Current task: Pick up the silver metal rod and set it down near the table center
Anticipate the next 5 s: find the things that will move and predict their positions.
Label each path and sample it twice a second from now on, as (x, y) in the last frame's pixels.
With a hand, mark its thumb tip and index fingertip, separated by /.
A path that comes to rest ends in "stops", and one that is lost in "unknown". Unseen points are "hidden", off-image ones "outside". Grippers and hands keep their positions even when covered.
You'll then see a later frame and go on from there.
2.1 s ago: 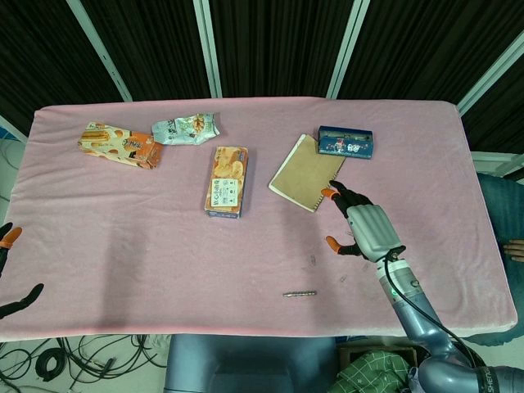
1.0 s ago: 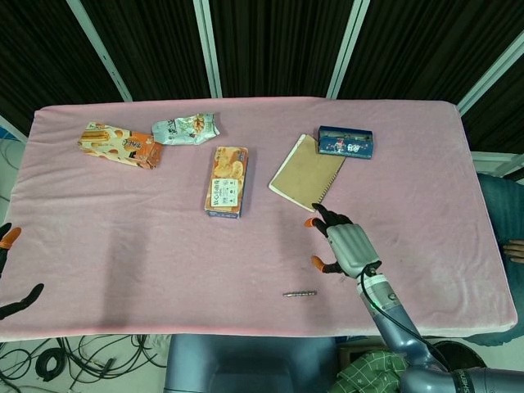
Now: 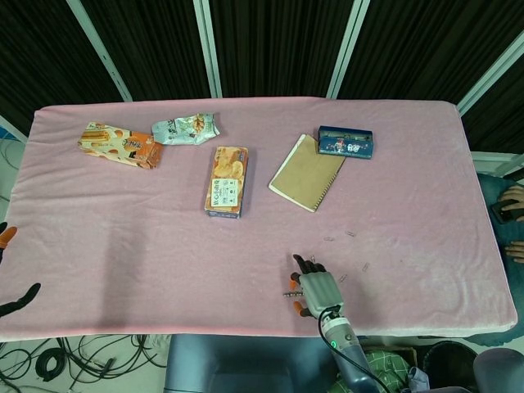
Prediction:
silver metal rod: (300, 294) (300, 294) (300, 294) (300, 294) (300, 294) (302, 294) (302, 295) (302, 295) (302, 296) (300, 294) (300, 277)
left robot hand: (39, 284)/(16, 228) (39, 284)/(16, 228) (39, 284)/(16, 228) (38, 283)/(14, 227) (39, 284)/(15, 227) (41, 285)/(18, 228) (42, 286)/(20, 228) (42, 286)/(20, 229) (43, 286)/(22, 230) stops
right robot hand: (296, 302)/(293, 288) (289, 302)/(288, 292) (285, 299)/(285, 292) (285, 299)/(285, 293) (287, 299)/(286, 294) (290, 298)/(289, 293) (289, 298)/(288, 293) (289, 299)/(289, 294) (288, 300)/(288, 295) (286, 296)/(286, 291) (287, 276)/(288, 271)
human hand on the right: (517, 219)/(502, 209) (517, 219)/(503, 209) (518, 219)/(505, 209) (516, 219)/(503, 209) (517, 220)/(504, 210) (516, 220)/(503, 211) (517, 220)/(503, 210) (518, 220)/(505, 210) (517, 220)/(504, 210) (517, 223)/(504, 210) (507, 236)/(491, 219)

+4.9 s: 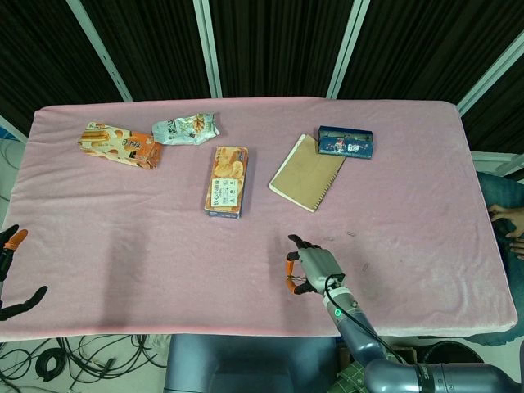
silver metal rod: (302, 279) (294, 267) (291, 258) (293, 253) (298, 252) (301, 254) (314, 261) (335, 267) (336, 271) (330, 274) (331, 272)
left robot hand: (46, 287)/(26, 230) (46, 287)/(26, 230) (45, 286)/(25, 229) (46, 286)/(26, 230) (46, 286)/(27, 230) (47, 287)/(28, 231) (49, 287)/(30, 231) (53, 285)/(37, 230) (58, 286)/(47, 231) stops
right robot hand: (288, 279)/(289, 274) (281, 265)/(282, 260) (278, 255)/(280, 250) (281, 249)/(282, 244) (287, 249)/(288, 244) (290, 250)/(291, 245) (302, 257)/(303, 252) (324, 263)/(325, 258) (326, 266)/(327, 261) (320, 271)/(321, 266) (321, 268)/(322, 263)
human hand on the right: (507, 236)/(491, 219) outside (504, 255)/(499, 252) (506, 255)/(500, 253) (509, 251)/(500, 251) stops

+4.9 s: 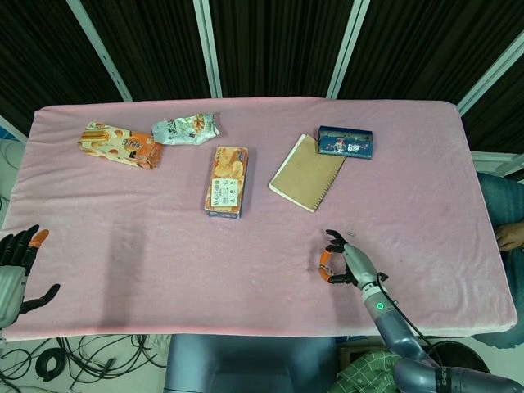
silver metal rod: (330, 273) (336, 270) (356, 254) (363, 254) (356, 260) (355, 258) (337, 246) (313, 235) (315, 230) (319, 232) (325, 230)
paper clip: hidden hidden hidden hidden hidden hidden (344, 258) (321, 246) (323, 241) (326, 241) (332, 240)
paper clip: hidden hidden hidden hidden hidden hidden (345, 257) (322, 246) (324, 240) (327, 240) (333, 239)
paper clip: hidden hidden (365, 267) (365, 267) hidden hidden hidden (319, 242) (325, 239) (329, 240) (334, 239)
right robot hand: (320, 269)/(321, 264) (326, 264)/(327, 260) (346, 249)/(349, 244) (355, 250)/(357, 244) (348, 255)/(350, 250) (347, 253)/(349, 248) (328, 242)/(330, 237) (304, 230)/(307, 225) (307, 226)/(309, 221) (311, 227)/(313, 222) (316, 224)/(318, 219)

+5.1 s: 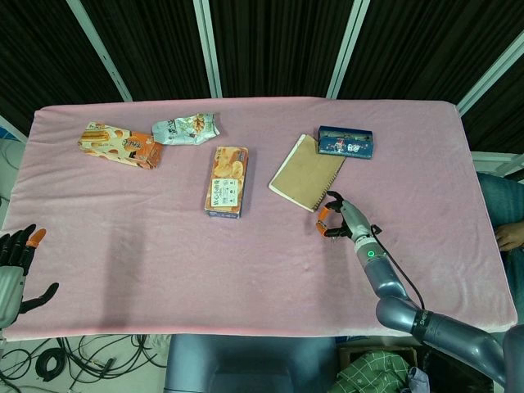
silver metal rod: (326, 229) (341, 222) (343, 224) (342, 225) (339, 226) (335, 229) (320, 242) (294, 260) (281, 262) stops
paper clip: (333, 240) (348, 234) (349, 235) (348, 237) (346, 238) (342, 240) (328, 251) hidden hidden hidden hidden
paper clip: (334, 239) (349, 234) (350, 235) (349, 236) (347, 237) (346, 237) hidden hidden hidden hidden hidden
paper clip: (336, 238) (351, 233) (352, 234) (351, 235) (348, 236) (347, 237) hidden hidden hidden hidden hidden
paper clip: (335, 237) (349, 232) (351, 234) (350, 234) (348, 235) (346, 236) hidden hidden hidden hidden hidden
right robot hand: (318, 223)/(319, 219) (333, 217)/(335, 213) (336, 219)/(337, 214) (334, 220)/(336, 215) (332, 221)/(334, 216) (327, 224)/(329, 219) (311, 237)/(313, 232) (282, 256)/(283, 251) (268, 261)/(269, 256) (265, 264)/(260, 246) (270, 268)/(264, 225)

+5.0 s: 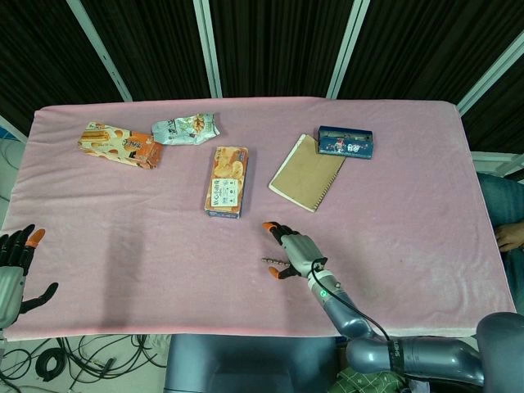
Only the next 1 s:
right robot hand: (270, 268)/(264, 225) (347, 242)/(346, 191) (395, 272)/(396, 220)

